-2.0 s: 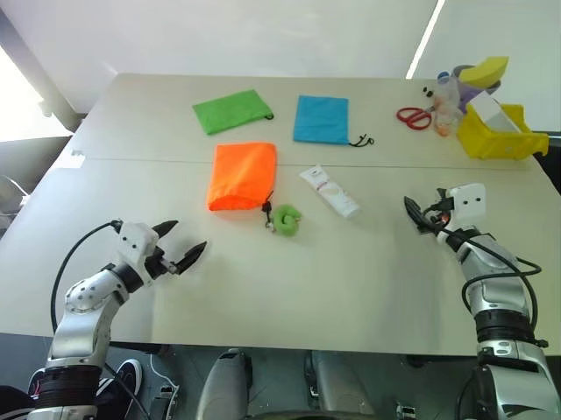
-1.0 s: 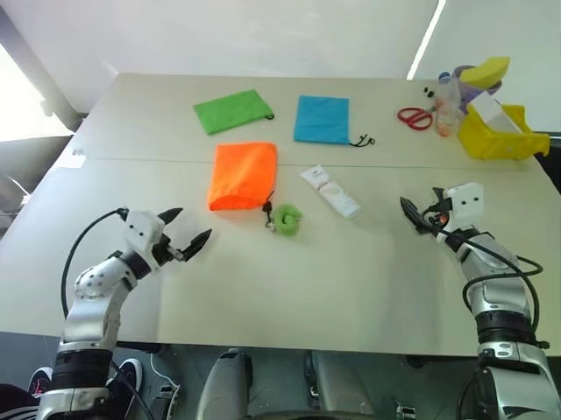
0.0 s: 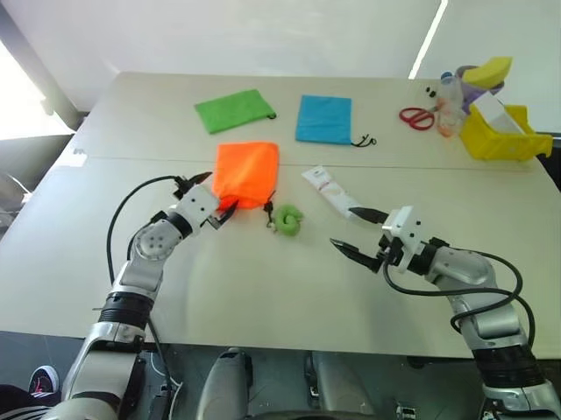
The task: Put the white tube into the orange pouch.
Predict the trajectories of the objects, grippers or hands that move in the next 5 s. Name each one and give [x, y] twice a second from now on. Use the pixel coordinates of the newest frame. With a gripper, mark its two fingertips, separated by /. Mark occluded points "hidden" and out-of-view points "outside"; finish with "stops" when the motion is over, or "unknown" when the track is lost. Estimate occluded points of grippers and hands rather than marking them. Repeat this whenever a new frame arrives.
orange drawstring pouch: [245, 176] [246, 176] [239, 183] [233, 192] stops
white tube: [330, 192] [330, 192] [330, 192] [330, 192] [330, 192] [331, 192] [323, 203] [301, 233] [271, 234] [258, 226] [261, 216]
left gripper: [213, 172]/[238, 200] [224, 190]/[228, 193] [226, 209]/[230, 213] [233, 218]/[237, 221] [226, 212]/[231, 215] [227, 213]/[232, 216] [228, 211]/[233, 214] [229, 207]/[234, 210] [241, 207]/[245, 211] [241, 211]/[245, 214] [245, 213]/[249, 216]
right gripper: [330, 239]/[348, 209] [333, 236]/[352, 208] [336, 234]/[355, 206] [335, 221]/[354, 200] [336, 206]/[352, 202] [339, 215]/[357, 204] [336, 227]/[351, 214] [323, 260]/[338, 242] [292, 261]/[306, 241] [274, 249]/[290, 234] [280, 238]/[295, 224]

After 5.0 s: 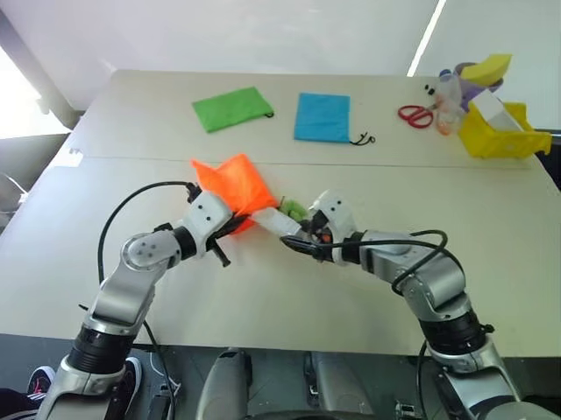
orange drawstring pouch: [234, 192] [231, 193] [226, 194] [223, 194] [219, 195] [219, 198] stops
white tube: [261, 216] [243, 211] hidden hidden hidden hidden hidden [214, 212] stops
green plush keychain: [292, 214] [291, 214] [290, 214] [289, 214] [288, 214] [288, 214] hidden [291, 214] [292, 212] [293, 211] [309, 201]
left gripper: [245, 213]/[249, 216] [244, 216]/[247, 220] [243, 215]/[246, 219] [243, 215]/[246, 219] [243, 216]/[246, 219] [243, 217]/[247, 220] [237, 223]/[241, 227] [226, 231]/[230, 235] stops
right gripper: [280, 238]/[295, 224] [258, 233]/[273, 220] [243, 231]/[257, 218] [240, 225]/[253, 214] [232, 229]/[246, 216] [231, 240]/[248, 220] [255, 234]/[276, 209] [278, 221]/[298, 198] [283, 219]/[298, 202] [288, 217]/[297, 206] [306, 207]/[314, 200]

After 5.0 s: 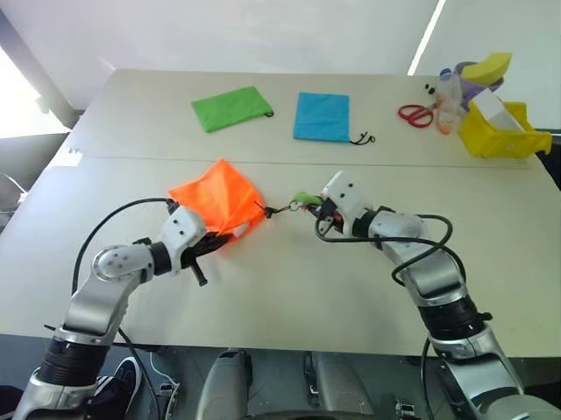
orange drawstring pouch: [219, 200] [231, 199] [225, 202] [220, 205] [223, 205] [227, 205] [227, 204] [226, 204] [225, 205] [224, 206] [226, 201]
green plush keychain: [309, 201] [304, 208] [308, 211] [310, 208] [309, 207] [311, 205] [310, 202] [310, 201] [311, 202] [312, 202] [320, 196]
left gripper: [230, 233]/[233, 236] [238, 212]/[251, 233] [219, 211]/[229, 233] [193, 227]/[199, 249] [263, 183]/[267, 204] [287, 205]/[286, 224] [285, 206]/[284, 224] [285, 213]/[284, 219] [275, 219]/[274, 225] [263, 225]/[262, 232] [262, 213]/[262, 220]
right gripper: [306, 207]/[314, 200] [302, 215]/[310, 207] [306, 219]/[314, 211] [309, 216]/[316, 208] [307, 214]/[315, 207] [309, 211]/[317, 204] [309, 208]/[316, 201] [309, 207]/[316, 200] [309, 208]/[317, 201] [311, 209]/[318, 201] [318, 202]/[326, 195]

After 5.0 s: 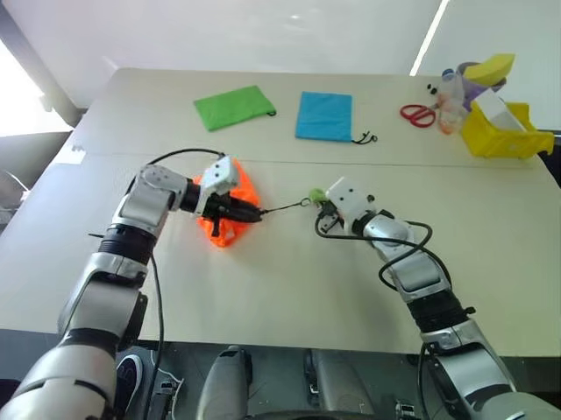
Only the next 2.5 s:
orange drawstring pouch: [226, 201] [224, 202] [216, 203] [215, 207] stops
green plush keychain: [320, 196] [323, 195] [320, 195] [321, 196] [312, 194] [293, 193]
left gripper: [262, 213]/[262, 220] [254, 217]/[253, 224] [236, 228]/[234, 235] [229, 235]/[225, 246] [232, 226]/[230, 249] [240, 210]/[242, 244]
right gripper: [318, 202]/[326, 195] [321, 201]/[329, 194] [318, 201]/[326, 194] [319, 203]/[327, 195] [324, 204]/[340, 194] [328, 207]/[351, 194]

